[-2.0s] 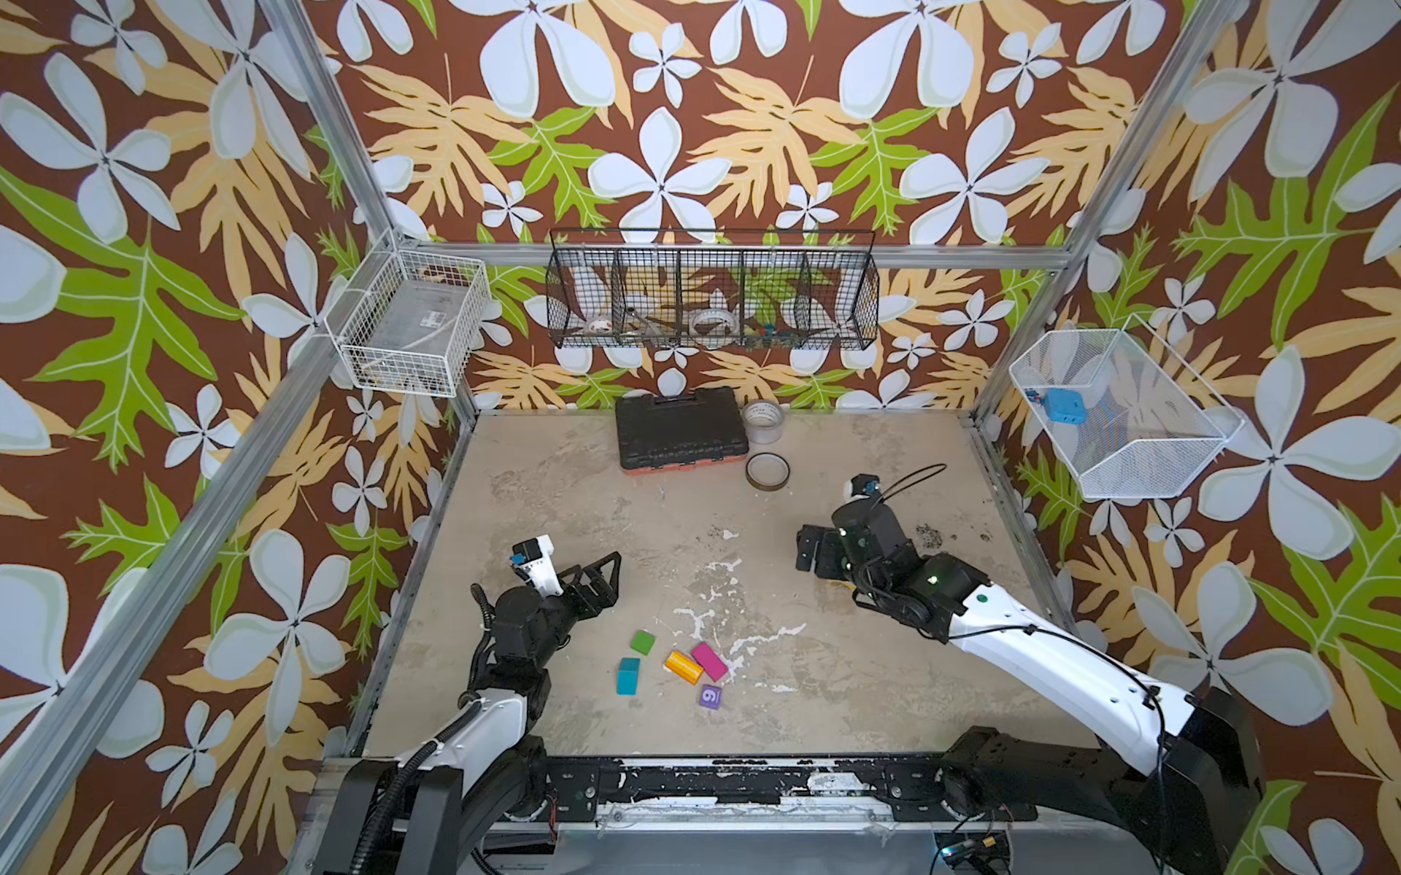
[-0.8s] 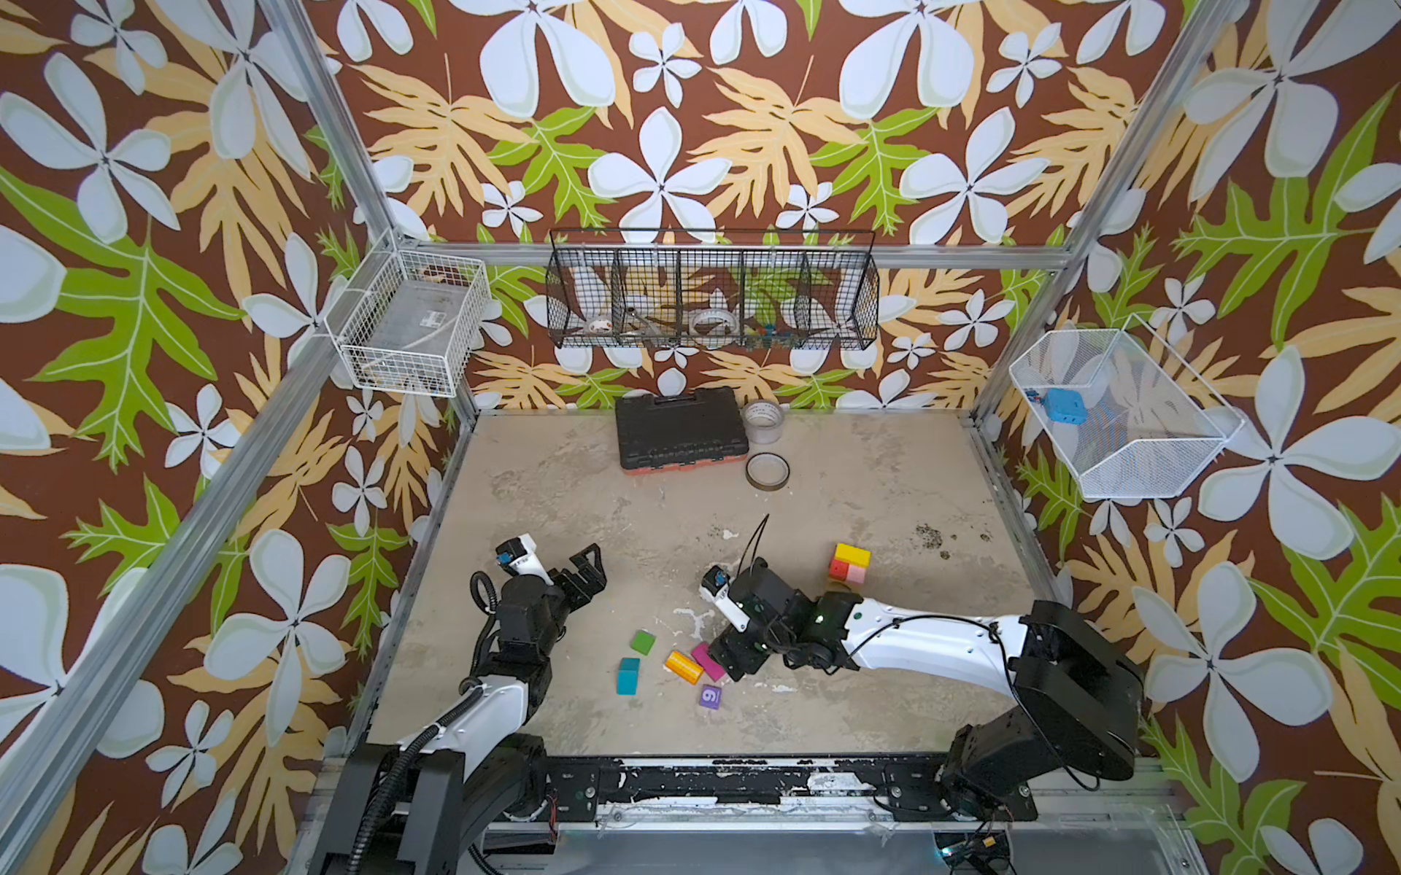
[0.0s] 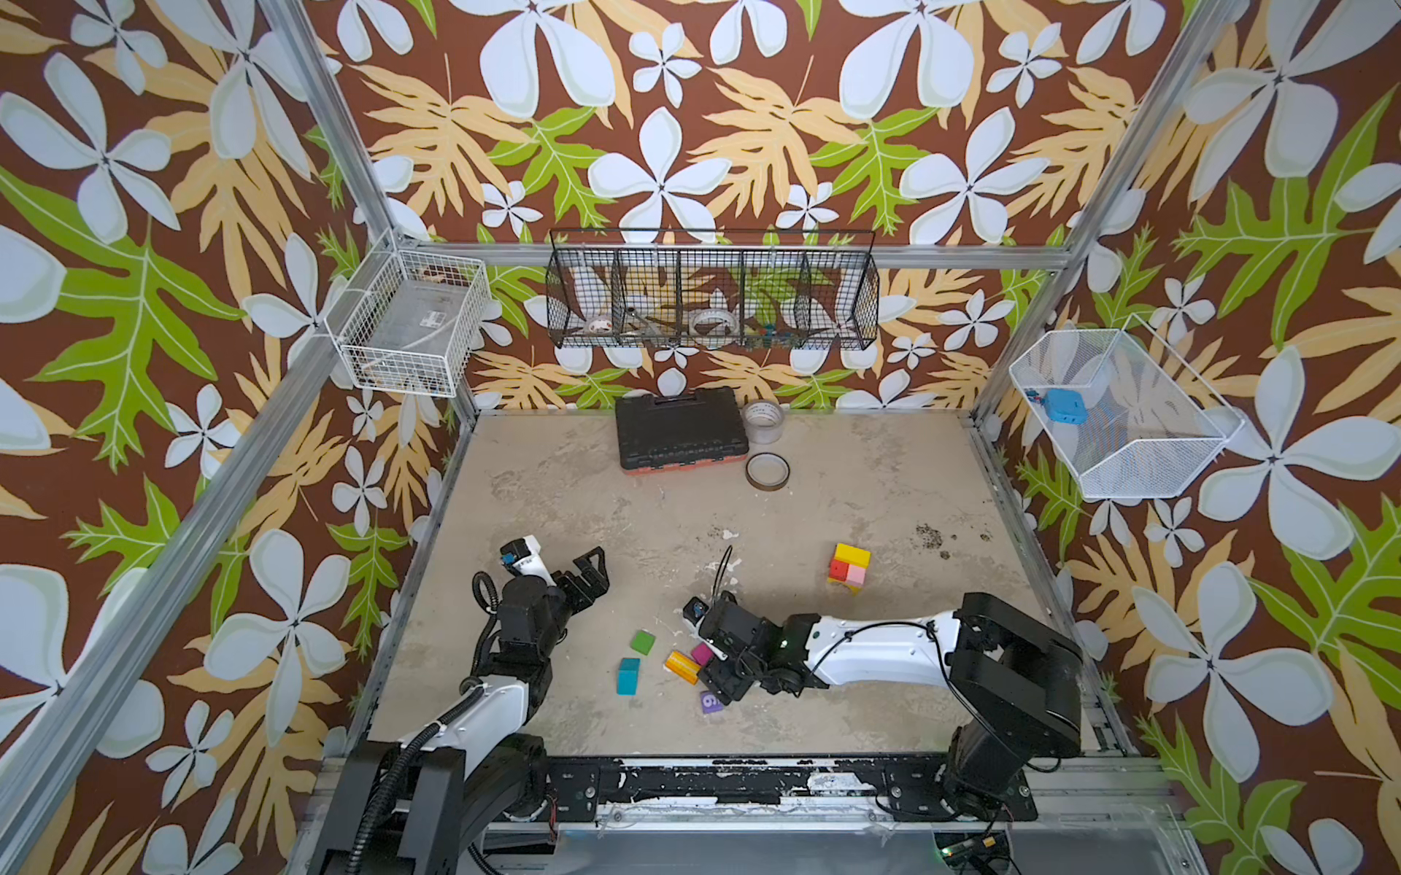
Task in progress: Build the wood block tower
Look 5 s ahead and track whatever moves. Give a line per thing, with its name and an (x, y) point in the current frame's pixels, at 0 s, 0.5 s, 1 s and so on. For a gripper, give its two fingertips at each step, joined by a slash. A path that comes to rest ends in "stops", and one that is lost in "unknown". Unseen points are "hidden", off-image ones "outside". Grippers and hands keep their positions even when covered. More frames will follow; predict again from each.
magenta rectangular block: (709, 661) (711, 652) (733, 637) (740, 632) (744, 623) (746, 619) hidden hidden hidden hidden hidden
robot's right gripper: (705, 679)/(732, 644) (713, 662)/(727, 646) (736, 646)/(746, 636) (744, 649)/(773, 629) (761, 634)/(796, 619) (776, 625)/(820, 613) (743, 625)/(795, 613) (718, 631)/(767, 612) (724, 629)/(757, 615) (733, 616)/(762, 606) (783, 573)/(815, 572)

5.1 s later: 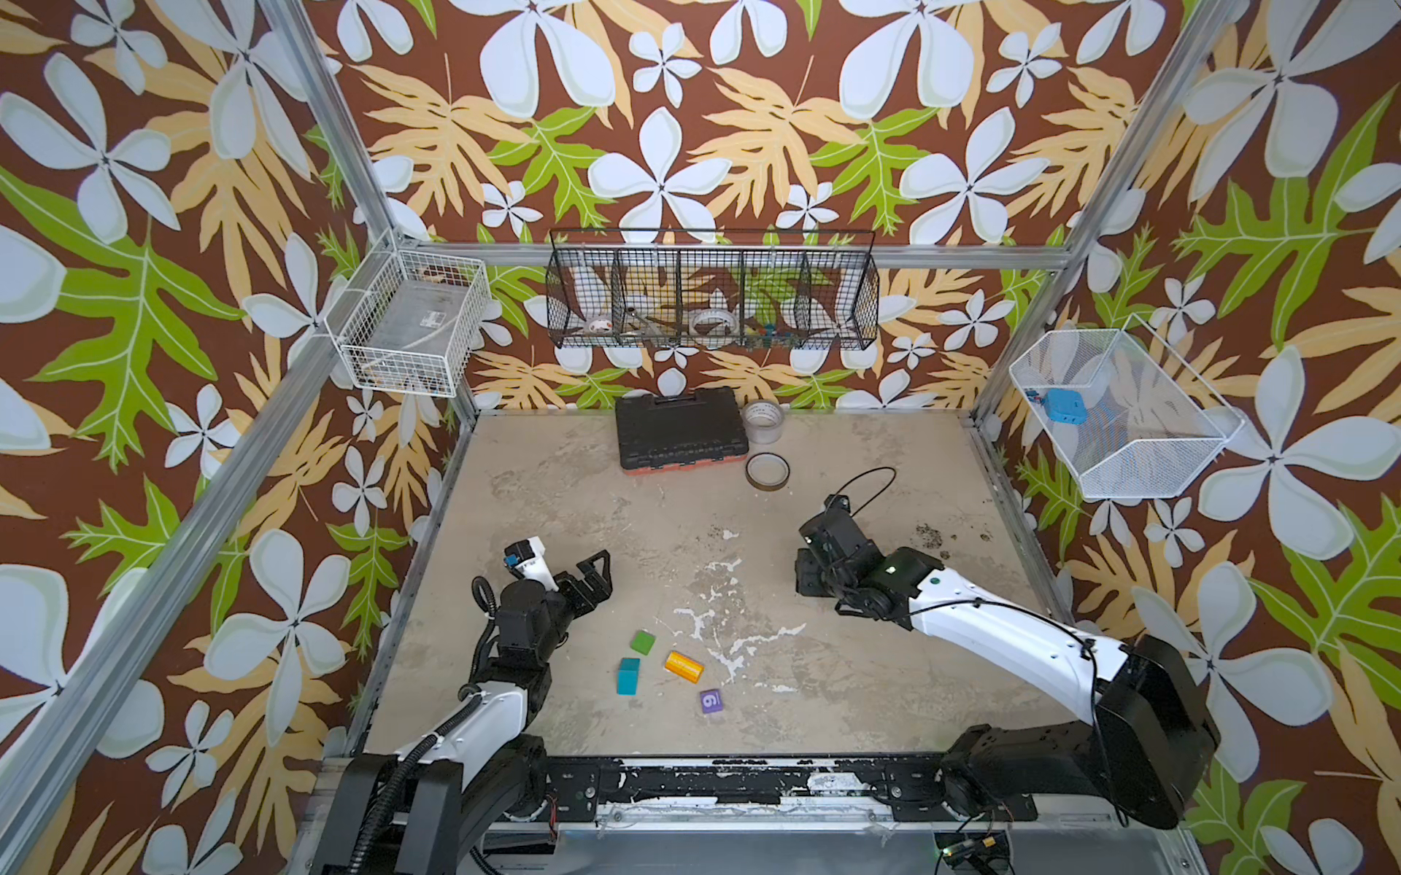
robot's right gripper: (797, 566)/(829, 568) (833, 543)/(866, 551) (833, 542)/(865, 551) (830, 549)/(861, 558) (833, 549)/(865, 559) (838, 551)/(869, 562) (834, 563)/(864, 575) stops

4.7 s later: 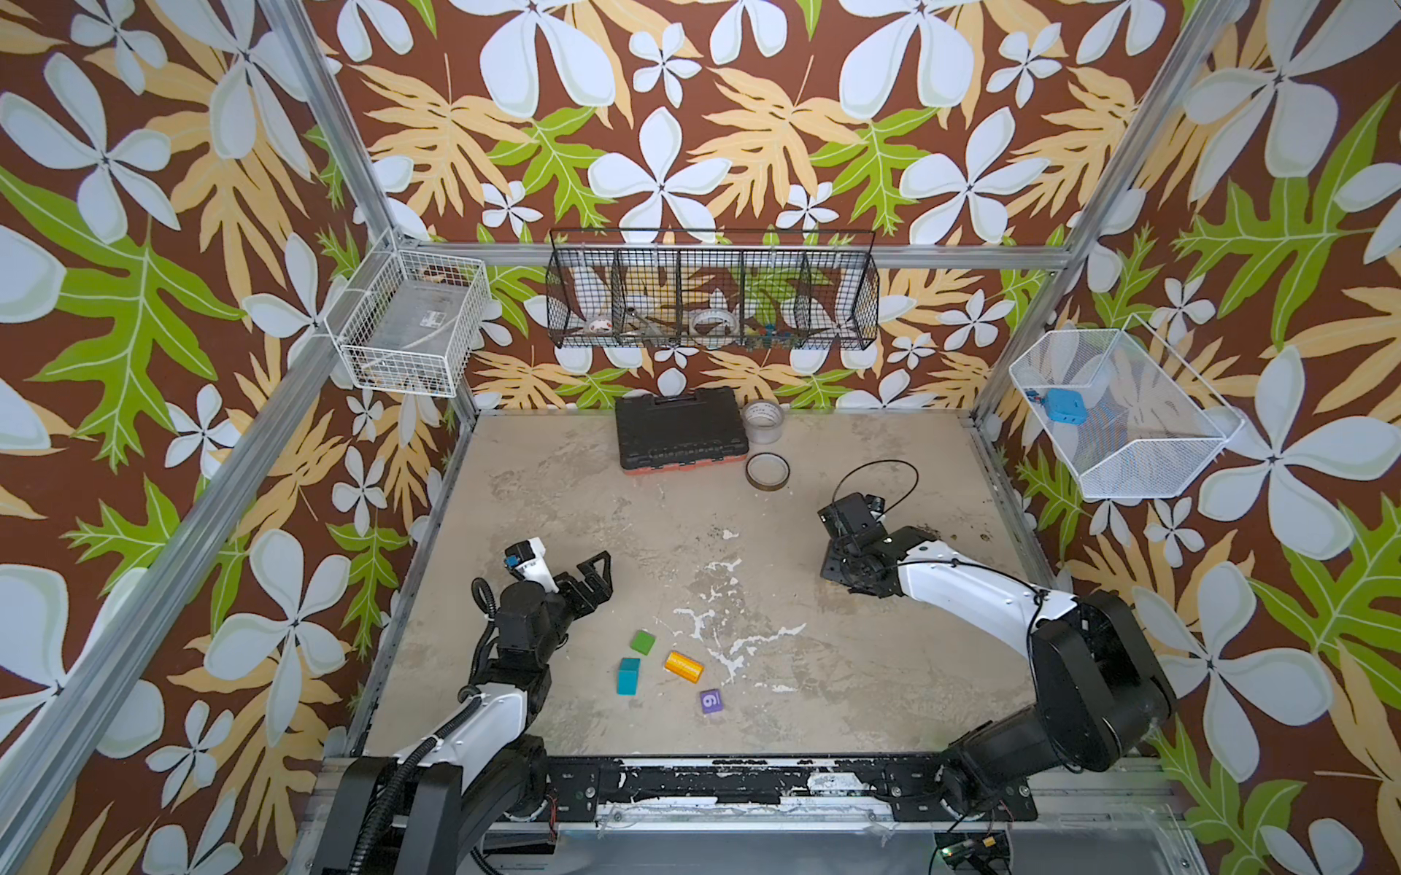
robot's right gripper: (833, 563)/(864, 572) (830, 563)/(867, 573) (830, 561)/(867, 572) (835, 543)/(882, 555) (770, 564)/(821, 552) (701, 611)/(746, 588) (674, 654)/(712, 627) (688, 693)/(725, 662) (702, 705)/(736, 679) (710, 703)/(738, 683) (711, 694)/(726, 683)

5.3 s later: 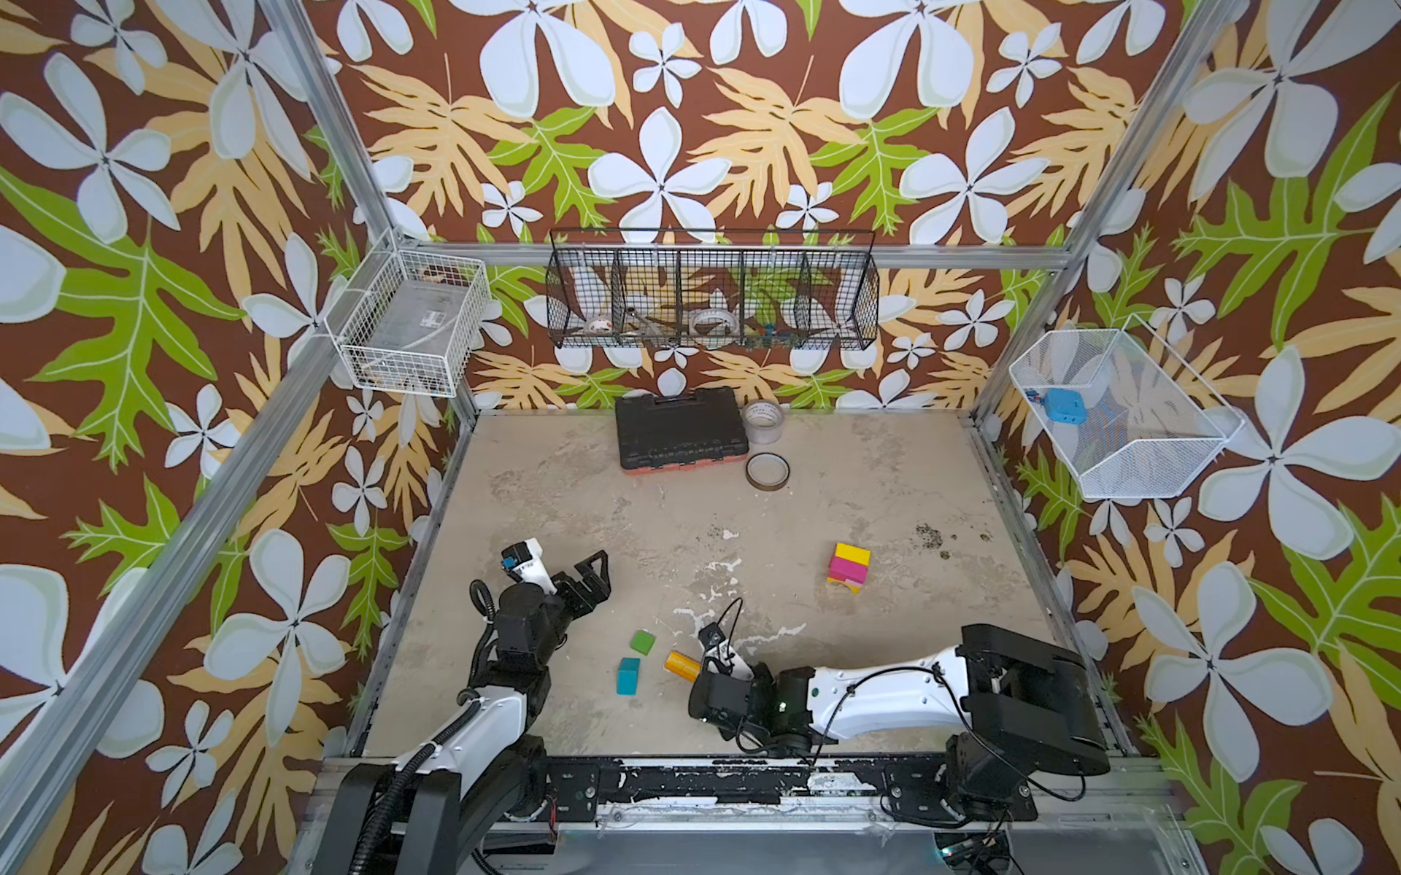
robot's right gripper: (717, 689)/(731, 680) (777, 585)/(793, 582) (865, 534)/(882, 536) (877, 544)/(893, 547) (868, 553)/(883, 558) (859, 553)/(873, 558) stops

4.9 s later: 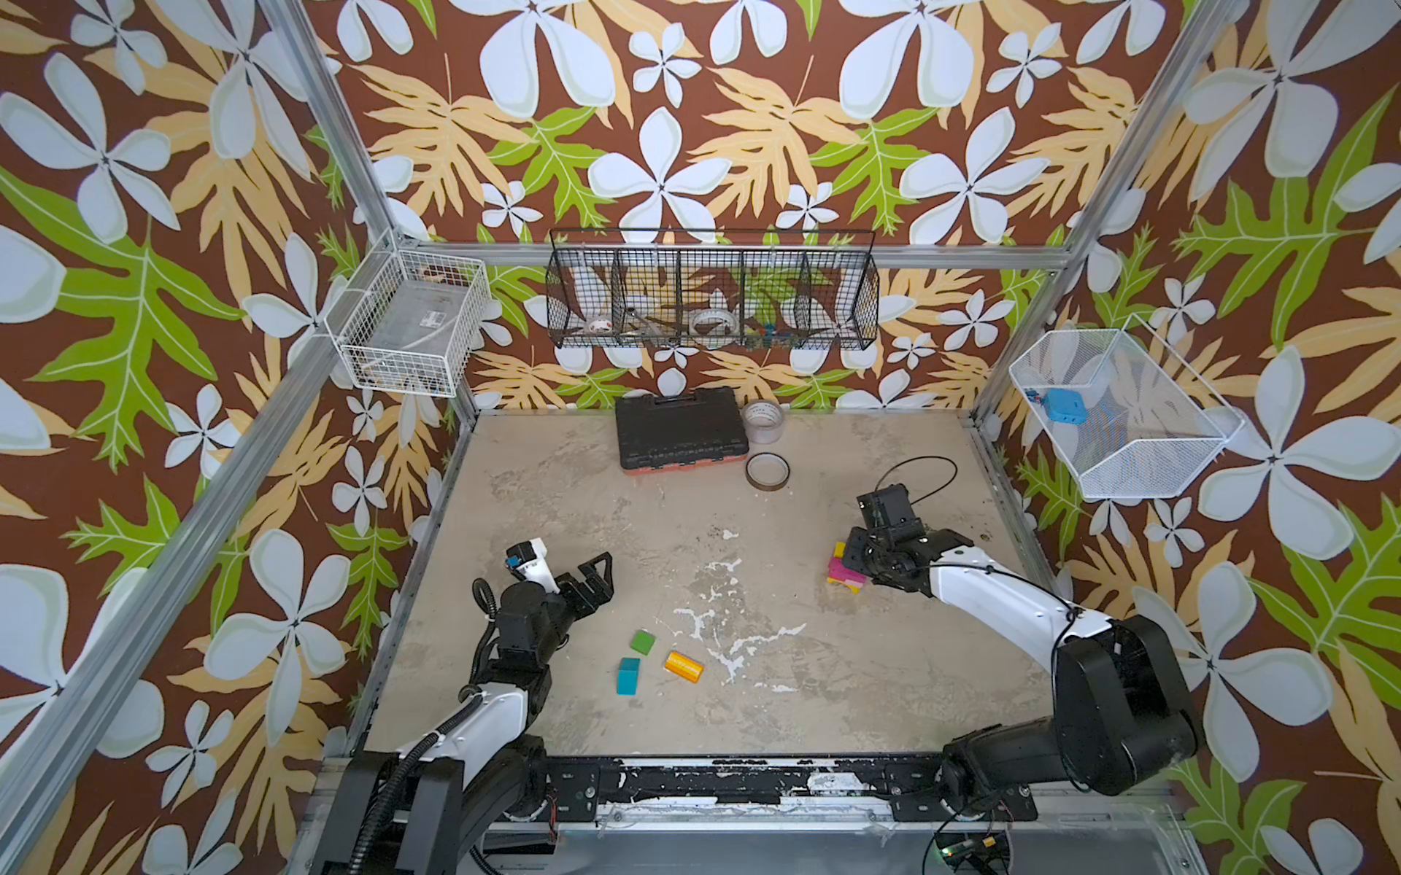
robot's left gripper: (570, 574)/(608, 555) (537, 567)/(577, 540) (547, 600)/(588, 566) (601, 604)/(647, 587) (620, 632)/(659, 628) (637, 635)/(670, 635) (655, 636)/(682, 639) (664, 641)/(685, 644) (668, 640)/(687, 642) (699, 602)/(718, 604) (774, 538)/(793, 542)
robot's right gripper: (849, 551)/(871, 558) (858, 536)/(894, 550) (858, 565)/(906, 576) (837, 598)/(879, 602) (836, 597)/(879, 599) (835, 599)/(877, 600) (834, 599)/(877, 601) (835, 599)/(877, 601) (835, 599)/(877, 601) (830, 617)/(870, 618) (831, 645)/(869, 649)

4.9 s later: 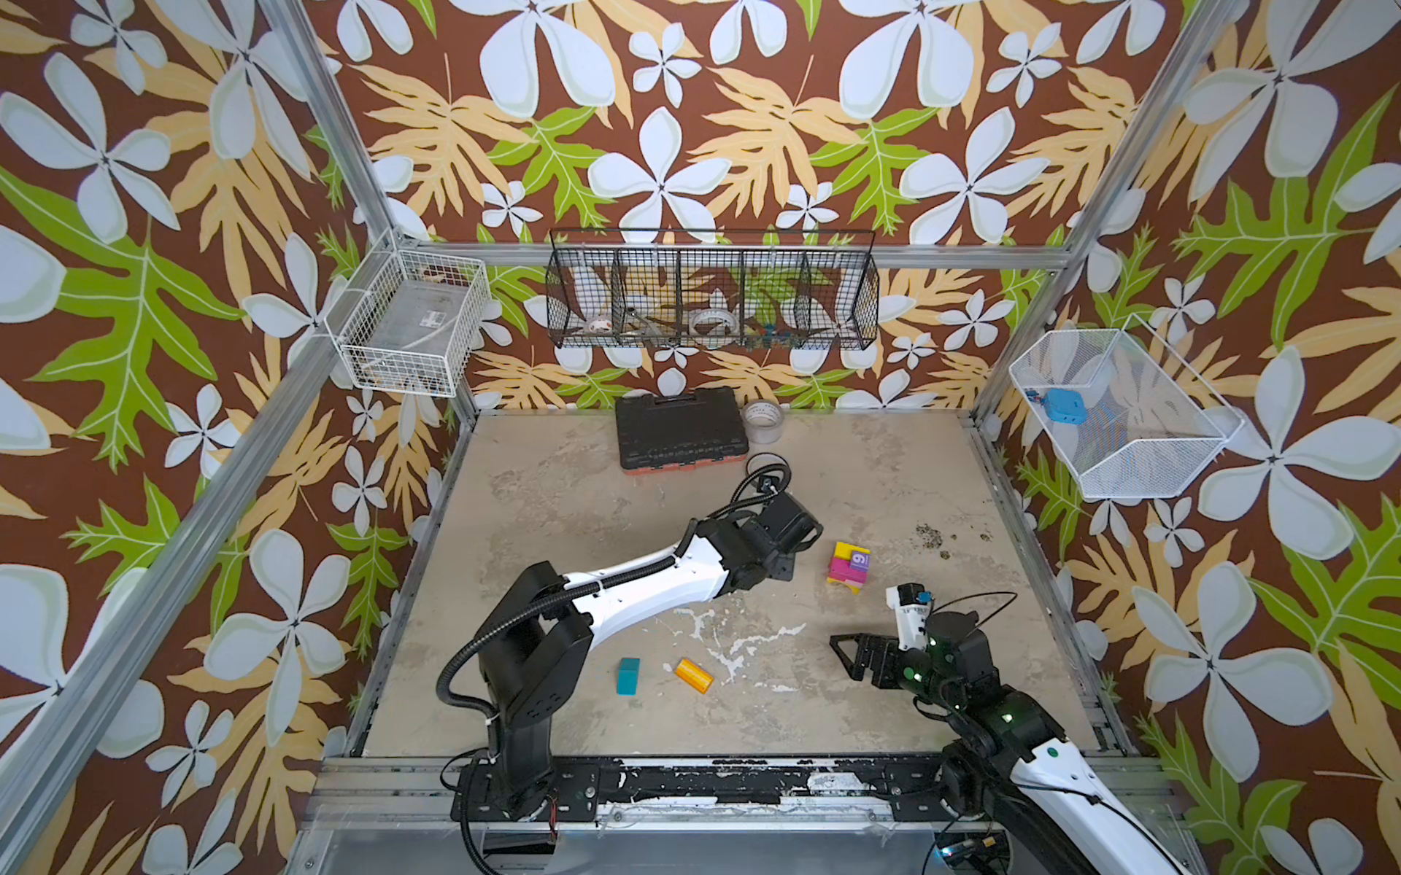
robot's left gripper: (761, 547)/(780, 550) (801, 534)/(819, 538) (808, 528)/(827, 532) (818, 519)/(835, 522) (833, 533)/(852, 537) (835, 538)/(853, 542) (836, 545)/(855, 549) stops
robot's right gripper: (830, 642)/(868, 645) (833, 645)/(871, 652) (834, 644)/(874, 652) (841, 640)/(877, 648) (870, 630)/(902, 644) stops

